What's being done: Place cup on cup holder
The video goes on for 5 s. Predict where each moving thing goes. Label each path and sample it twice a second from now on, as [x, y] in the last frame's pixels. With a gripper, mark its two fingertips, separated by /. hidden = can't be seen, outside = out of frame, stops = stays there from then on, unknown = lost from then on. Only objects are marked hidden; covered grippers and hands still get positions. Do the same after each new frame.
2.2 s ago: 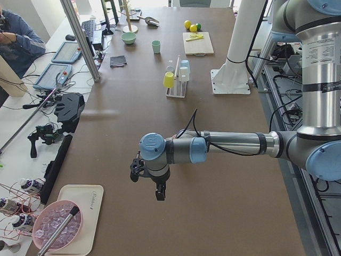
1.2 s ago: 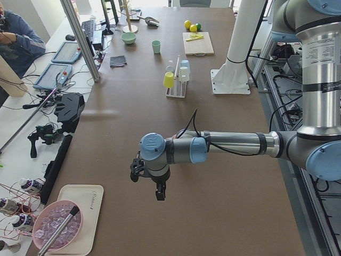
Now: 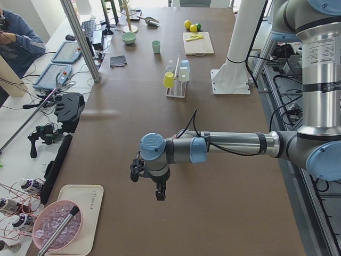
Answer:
robot's left gripper: [163, 196]/[165, 177] [163, 196]/[165, 177] [163, 196]/[165, 177] [163, 197]/[164, 177] [161, 197]/[163, 178] [147, 192]/[150, 174] [135, 169]/[139, 153] [143, 151]/[147, 138] [147, 141]/[153, 129] [156, 138]/[165, 127] [163, 141]/[173, 131]
robot's right gripper: [170, 2]/outside [169, 2]/outside [168, 6]/[167, 1] [164, 14]/[163, 9] [159, 23]/[158, 18] [150, 27]/[149, 21] [143, 32]/[142, 26] [139, 38]/[139, 32] [142, 44]/[141, 38] [146, 48]/[146, 42] [147, 48]/[147, 43]

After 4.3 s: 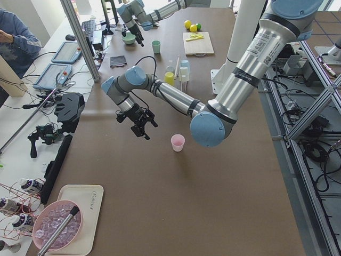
green cup: [156, 47] [156, 47] [156, 47] [156, 47] [156, 47] [156, 47] [156, 47] [156, 47] [155, 46] [150, 42] [146, 38]
robot's left gripper: [151, 138]/[159, 127] [161, 140]/[170, 129] [165, 142]/[175, 132] [163, 144]/[174, 135] [165, 142]/[176, 134] [167, 143]/[178, 135] [168, 144]/[180, 137] [170, 146]/[181, 139] [172, 147]/[183, 140] [175, 149]/[185, 141] [178, 147]/[186, 141]
robot's right gripper: [144, 47]/[144, 41] [147, 48]/[147, 43] [148, 48]/[148, 43] [151, 49]/[151, 44] [152, 50]/[152, 44] [153, 51]/[153, 45] [154, 52]/[155, 46] [156, 53]/[156, 47] [157, 52]/[157, 48] [154, 48]/[154, 43] [147, 43]/[147, 40]

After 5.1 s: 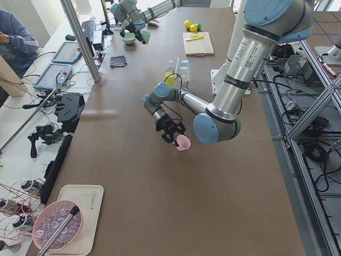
pink cup: [183, 142] [183, 133] [183, 123] [183, 113] [181, 97] [179, 81] [185, 77] [187, 71] [190, 65] [190, 63] [187, 64]
green cup: [145, 37] [141, 39] [136, 40] [132, 41] [135, 42] [139, 42] [146, 45] [149, 48] [157, 52] [163, 57] [166, 59]
robot's left gripper: [179, 146]/[187, 140] [188, 142]/[194, 136] [186, 132]/[192, 125] [183, 119]/[188, 111] [175, 102]/[181, 95] [177, 89]/[184, 82] [185, 84]/[191, 77] [186, 77]/[191, 71] [189, 72]/[193, 66] [189, 71]/[193, 65] [180, 72]/[184, 67]
robot's right gripper: [145, 43]/[145, 39] [138, 42]/[138, 38] [135, 41]/[134, 38] [130, 45]/[128, 41] [130, 44]/[128, 42] [138, 43]/[133, 42] [146, 46]/[140, 46] [150, 47]/[143, 48] [157, 51]/[149, 52] [165, 56]/[158, 58] [170, 58]/[162, 60]

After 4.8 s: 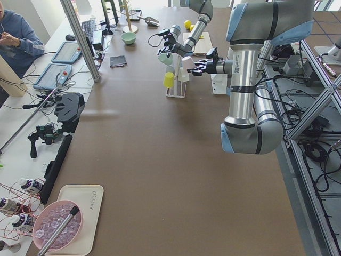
pink cup: [188, 63] [186, 64] [183, 64] [182, 65] [184, 66] [184, 68] [184, 70] [183, 73] [183, 75] [182, 78] [181, 81]
green cup: [166, 59] [167, 58] [169, 58] [170, 60] [171, 63] stops
robot's left gripper: [184, 71]/[188, 66] [179, 74]/[182, 68] [179, 73]/[183, 67] [181, 72]/[185, 66] [183, 74]/[187, 68] [182, 75]/[186, 69] [182, 77]/[186, 71] [183, 80]/[186, 73] [183, 81]/[186, 74] [183, 82]/[186, 75] [185, 82]/[189, 73]
robot's right gripper: [168, 58]/[161, 60] [171, 57]/[163, 59] [171, 56]/[163, 58] [171, 56]/[163, 58] [173, 55]/[162, 58] [166, 51]/[156, 53] [145, 46]/[137, 45] [135, 47]/[130, 44] [131, 48]/[128, 43] [135, 44]/[134, 37] [145, 33]/[143, 26]

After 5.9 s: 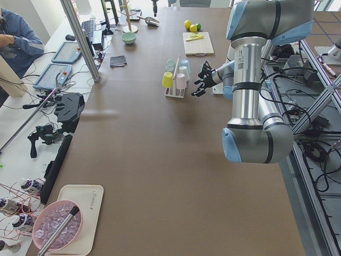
robot's left gripper: [191, 97]/[193, 87] [178, 112]/[180, 101] [160, 134]/[162, 122] [156, 175]/[157, 157] [162, 191]/[163, 170] [163, 190]/[163, 169] [164, 192]/[164, 171] [165, 193]/[164, 172] [165, 196]/[164, 174] [170, 197]/[168, 175] [176, 197]/[173, 175]
robot's right gripper: [157, 14]/[156, 10] [165, 9]/[166, 5] [164, 5]/[166, 1] stops

